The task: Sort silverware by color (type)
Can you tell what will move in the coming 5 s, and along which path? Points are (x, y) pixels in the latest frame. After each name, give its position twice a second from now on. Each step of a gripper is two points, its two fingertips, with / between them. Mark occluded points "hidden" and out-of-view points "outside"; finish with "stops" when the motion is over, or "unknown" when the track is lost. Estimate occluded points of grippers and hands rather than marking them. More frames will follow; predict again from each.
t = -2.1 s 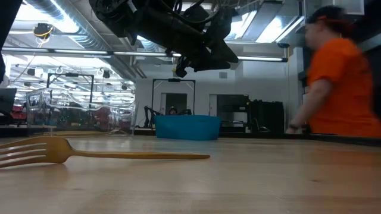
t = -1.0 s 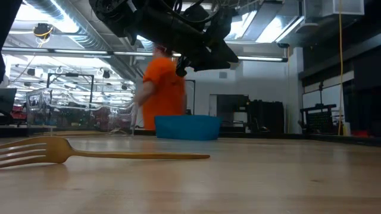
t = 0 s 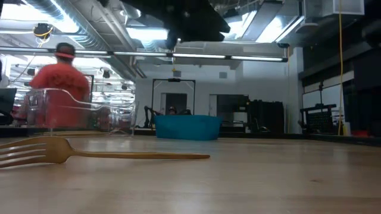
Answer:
gold fork: (95, 153) (95, 153) (95, 153) (95, 153) (95, 153) (95, 153) (95, 153) (97, 152) (124, 149) (169, 130) (217, 101)
robot's left gripper: (224, 38)/(229, 31) (197, 34)/(198, 21) (164, 42)/(164, 22) (131, 95)/(126, 84) (117, 128)/(111, 125) (103, 130)/(95, 127) (93, 146)/(82, 146) (86, 162)/(79, 165) (107, 157)/(107, 157) (174, 135)/(174, 135) (218, 103)/(219, 103)
robot's right gripper: outside outside (330, 57)/(315, 60) (313, 57)/(300, 59) (312, 56)/(299, 58) (312, 56)/(299, 58) (312, 55)/(299, 58) (307, 52)/(295, 54) (298, 49)/(287, 51) (268, 42)/(260, 42) (237, 53)/(233, 54)

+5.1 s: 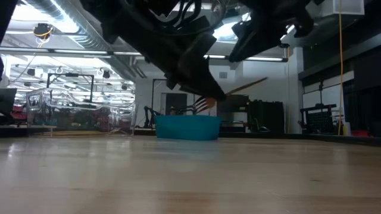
gold fork: (227, 95) (227, 95) (228, 95) (227, 93) (218, 81) (205, 65) hidden (201, 2) (202, 1) (204, 1) (200, 1)
robot's left gripper: (222, 99)/(222, 99) (224, 97)/(224, 97) (224, 96)/(224, 96) (223, 96)/(224, 96) (214, 72)/(217, 71) (159, 31)/(159, 28) (107, 5)/(107, 0) outside outside outside outside
robot's right gripper: (235, 59)/(231, 60) (233, 96)/(229, 95) (232, 100)/(230, 99) (232, 100)/(232, 100) (231, 98)/(231, 98) (204, 75)/(204, 75) (173, 18)/(173, 18) outside outside outside outside

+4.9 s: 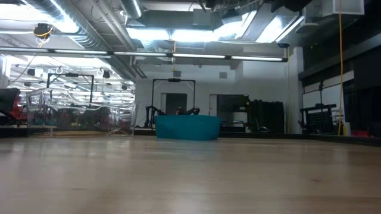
gold fork: (200, 1) (198, 1) (197, 1) (196, 1) (194, 3) (191, 4) (175, 12) (136, 36) (93, 68) (74, 99) (78, 112)
robot's left gripper: outside outside outside outside outside outside outside (146, 40)/(146, 40) (101, 63)/(101, 63) (76, 98)/(76, 98) (83, 111)/(84, 111)
robot's right gripper: outside outside outside outside outside (220, 19)/(219, 22) outside/(264, 3) (286, 5)/(282, 11) (282, 17)/(277, 23) (281, 27)/(276, 32) (282, 30)/(277, 35)

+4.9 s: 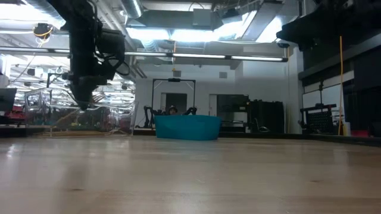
gold fork: (78, 111) (80, 117) (81, 118) (75, 123) (72, 128) (70, 133) stops
robot's left gripper: (84, 108)/(84, 109) (87, 115)/(88, 115) (95, 114)/(96, 114) (86, 125)/(86, 125) (85, 125)/(87, 126) (100, 111)/(101, 111) (137, 76)/(137, 76) (140, 15)/(140, 15) outside (97, 15)/(97, 15) (89, 22)/(89, 22)
robot's right gripper: (282, 29)/(277, 35) (282, 36)/(277, 41) (281, 43)/(276, 48) (281, 45)/(276, 49) (281, 45)/(276, 49) (282, 48)/(277, 52) stops

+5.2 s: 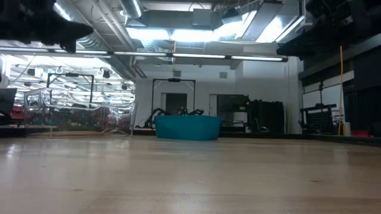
robot's left gripper: (93, 30)/(93, 30) (98, 47)/(98, 47) stops
robot's right gripper: (282, 48)/(277, 52) (282, 48)/(277, 52) (282, 48)/(277, 52) (282, 48)/(277, 52) (276, 19)/(271, 24) outside outside outside/(311, 2) outside/(323, 2) (331, 4)/(319, 13) (313, 26)/(305, 34)

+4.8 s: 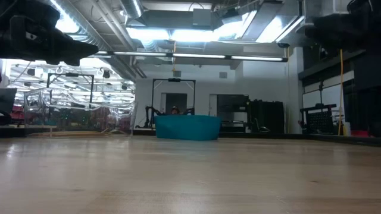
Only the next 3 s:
robot's right gripper: (315, 23)/(307, 31) (311, 35)/(303, 42) (310, 41)/(302, 47) stops

